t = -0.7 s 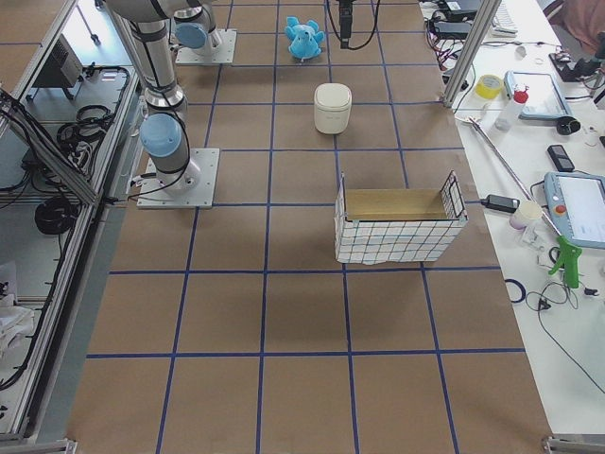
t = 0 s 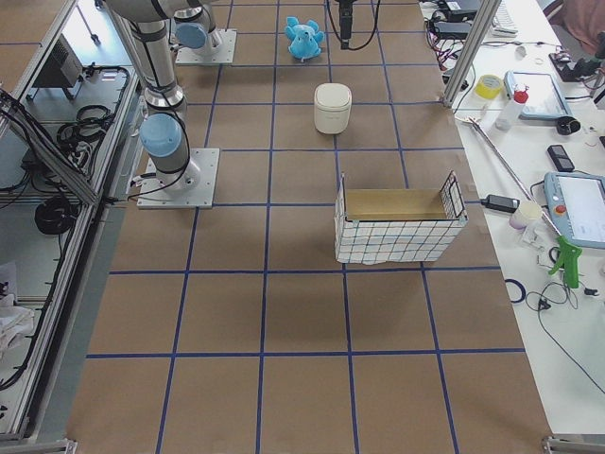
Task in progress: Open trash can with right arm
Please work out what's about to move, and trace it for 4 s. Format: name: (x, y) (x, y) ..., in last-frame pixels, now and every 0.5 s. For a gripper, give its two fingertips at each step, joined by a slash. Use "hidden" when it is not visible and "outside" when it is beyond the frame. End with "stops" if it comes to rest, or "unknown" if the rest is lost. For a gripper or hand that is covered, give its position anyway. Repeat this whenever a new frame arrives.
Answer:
black robot gripper: (344, 49)/(344, 47) (342, 57)/(342, 55) (341, 65)/(341, 63) (338, 76)/(338, 74) (335, 88)/(335, 86) (333, 97)/(333, 96) (337, 83)/(337, 81) (341, 64)/(341, 62) (346, 43)/(346, 41)

